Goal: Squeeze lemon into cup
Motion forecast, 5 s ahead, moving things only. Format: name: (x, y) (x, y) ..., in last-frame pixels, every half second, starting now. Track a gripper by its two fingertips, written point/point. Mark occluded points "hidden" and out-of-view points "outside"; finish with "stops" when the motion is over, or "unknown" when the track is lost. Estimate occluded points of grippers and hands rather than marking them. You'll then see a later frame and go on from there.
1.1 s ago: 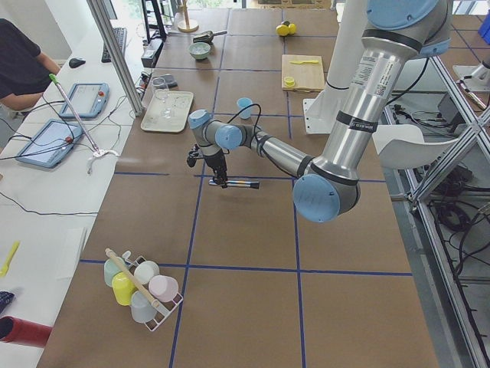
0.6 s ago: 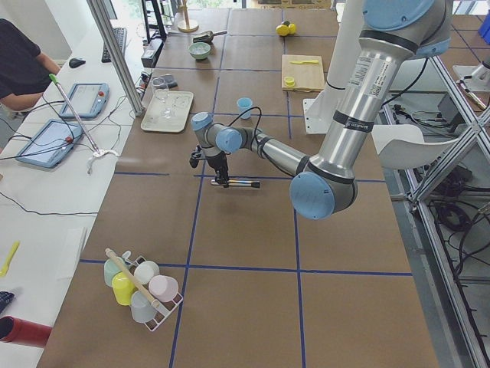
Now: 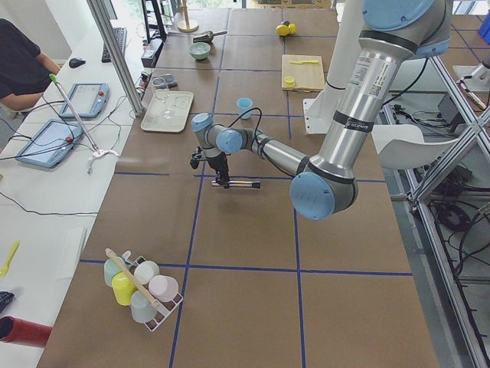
robot's left gripper: (227, 188)/(228, 184) (223, 188)/(226, 173) (193, 178)/(198, 161) (174, 197)/(183, 176) (185, 243)/(195, 218) (191, 260)/(201, 233) (201, 270)/(209, 243) (207, 269)/(214, 242) stops

